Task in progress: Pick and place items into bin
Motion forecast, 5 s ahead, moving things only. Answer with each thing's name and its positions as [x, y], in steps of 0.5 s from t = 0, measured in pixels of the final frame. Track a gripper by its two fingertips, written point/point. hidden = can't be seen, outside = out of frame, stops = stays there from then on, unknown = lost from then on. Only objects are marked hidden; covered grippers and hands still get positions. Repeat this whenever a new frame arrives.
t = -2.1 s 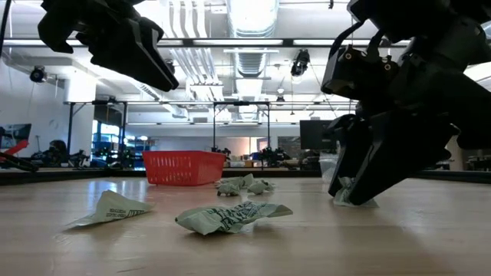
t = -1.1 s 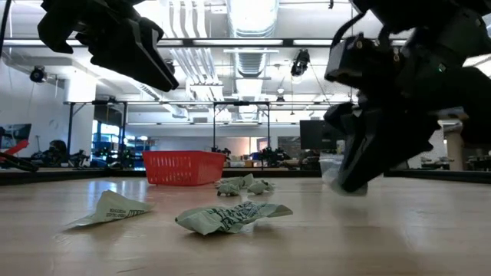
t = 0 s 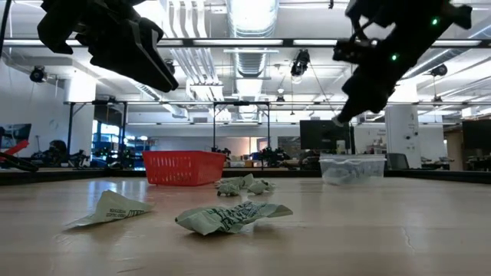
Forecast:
small crumpled paper scrap: [339, 121] [342, 133] [342, 154] [343, 167] stops
triangular printed paper scrap: [111, 209] [111, 209] [111, 209] [111, 209] [111, 209] [111, 209] [111, 209] [116, 209] [130, 191] [151, 156] [187, 94]
robot's left gripper: [175, 87]/[171, 89] [175, 87]/[171, 89] [176, 86]/[172, 88] [150, 128]/[134, 128] [155, 166]/[133, 168] [129, 181]/[96, 183] [140, 209]/[94, 220] [143, 216]/[98, 228] [129, 220]/[119, 223] [160, 160]/[158, 160] [191, 81]/[190, 81]
robot's right gripper: [340, 119]/[341, 119] [344, 132]/[344, 131] [342, 134]/[347, 131] [336, 131]/[337, 127] [344, 132]/[343, 128] [347, 137]/[346, 133] [346, 136]/[345, 133] [345, 136]/[344, 133] [345, 136]/[344, 132] [344, 135]/[343, 132] [342, 133]/[341, 131]

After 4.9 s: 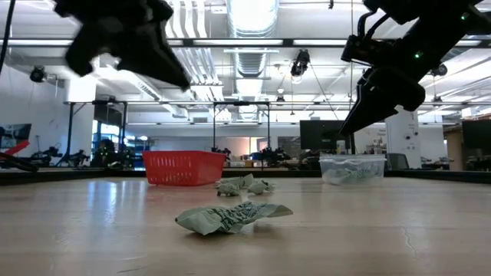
triangular printed paper scrap: [186, 88] [190, 120] hidden hidden hidden hidden hidden hidden hidden hidden hidden
robot's left gripper: [188, 85]/[188, 86] [191, 112]/[191, 112] [191, 131]/[191, 134] [193, 128]/[193, 135] [199, 105]/[195, 108] [154, 110]/[141, 112] [149, 108]/[134, 110] [149, 108]/[135, 110] [149, 108]/[135, 110] [148, 111]/[133, 113] [147, 113]/[132, 115]
robot's right gripper: [343, 134]/[343, 132] [341, 133]/[341, 130] [341, 133]/[341, 131] [336, 129]/[336, 127] [308, 82]/[300, 86] [265, 140]/[260, 139] [262, 168]/[257, 165] [258, 187]/[252, 181] [264, 198]/[260, 192] [267, 192]/[264, 189] [271, 190]/[271, 190]

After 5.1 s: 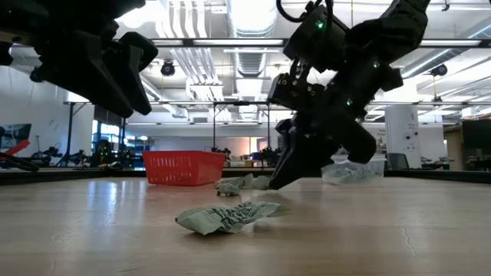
crumpled paper ball: [262, 182] [289, 150] [322, 137] [339, 145] [349, 160] stops
crumpled paper ball: [228, 189] [228, 189] [228, 189] [228, 189] [228, 189] [228, 189] [228, 189] [230, 189] [233, 189] [228, 174] [222, 154]
robot's left gripper: [147, 113]/[132, 115] [146, 115]/[132, 118] [148, 115]/[133, 117] [151, 112]/[137, 115] [152, 112]/[138, 115] [178, 96]/[172, 100] [216, 134]/[212, 141] [231, 164]/[228, 170] [232, 191]/[229, 197] [232, 194]/[229, 198] [226, 188]/[226, 188]
robot's right gripper: [273, 187]/[273, 187] [300, 155]/[300, 155] [337, 134]/[337, 134] [351, 147]/[352, 147] [360, 150]/[361, 149] [356, 144]/[360, 139] [339, 106]/[340, 104] [337, 92]/[335, 91] stops

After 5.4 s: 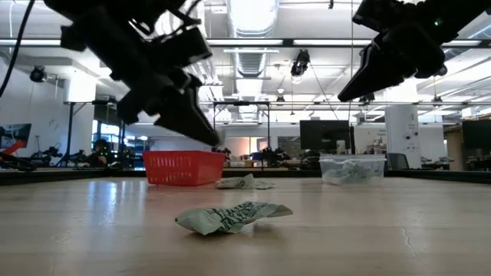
crumpled paper ball: [217, 138] [205, 113] [200, 129] hidden hidden hidden hidden hidden hidden hidden hidden
elongated crumpled paper scrap: [237, 182] [237, 182] [237, 182] [237, 182] [237, 182] [237, 182] [237, 182] [237, 182] [237, 182] [236, 181] [246, 174]
robot's left gripper: [216, 144]/[216, 144] [202, 114]/[202, 114] [197, 132]/[198, 132] [193, 131]/[194, 138] [182, 101]/[180, 104] [142, 75]/[127, 72] [139, 72]/[123, 69] stops
robot's right gripper: [341, 100]/[340, 99] [343, 104]/[342, 103] [342, 103]/[341, 102] [334, 97]/[334, 97] [294, 116]/[293, 113] [254, 142]/[255, 140] [243, 175]/[245, 168] [248, 188]/[250, 182] [249, 183]/[249, 180] [249, 179]/[249, 179] [261, 164]/[261, 164]

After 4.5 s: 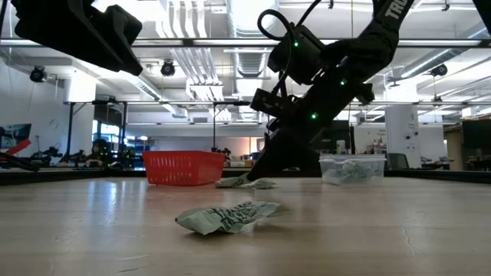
elongated crumpled paper scrap: [236, 181] [246, 174] [294, 156] [336, 142] [357, 150] [354, 166] stops
robot's left gripper: [139, 73]/[123, 70] [138, 74]/[123, 71] [138, 74]/[123, 71] [138, 74]/[123, 71] [137, 78]/[122, 75] [135, 87]/[120, 85] [152, 69]/[126, 65] [179, 156]/[156, 158] [194, 185]/[174, 188] [195, 204]/[175, 212] [215, 227]/[200, 239]
robot's right gripper: [249, 179]/[249, 179] [261, 164]/[261, 164] [289, 130]/[289, 130] [340, 126]/[340, 126] [358, 137]/[359, 137] [352, 138]/[355, 134] [324, 121]/[323, 121] [329, 130]/[327, 129] stops

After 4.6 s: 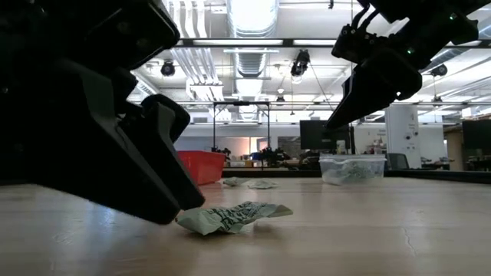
large paper scrap with black lettering: [232, 218] [240, 211] [248, 204] [235, 185] [211, 134] [198, 108] [188, 132] [187, 139] hidden hidden hidden
robot's left gripper: [196, 211]/[176, 220] [215, 227]/[200, 239] [211, 232]/[208, 234] [207, 221]/[207, 221] [188, 142]/[188, 142] [187, 105]/[187, 105] [177, 132]/[177, 132] [175, 134]/[175, 135] [183, 120]/[184, 125] [171, 83]/[167, 84] [141, 60]/[130, 59]
robot's right gripper: [329, 129]/[327, 129] [329, 129]/[327, 129] [329, 129]/[327, 129] [328, 129]/[327, 129] [326, 127]/[326, 127] [325, 126]/[324, 126] [326, 127]/[325, 127] [326, 127]/[325, 127] [317, 120]/[317, 120] [305, 120]/[304, 121] [264, 157]/[267, 152]

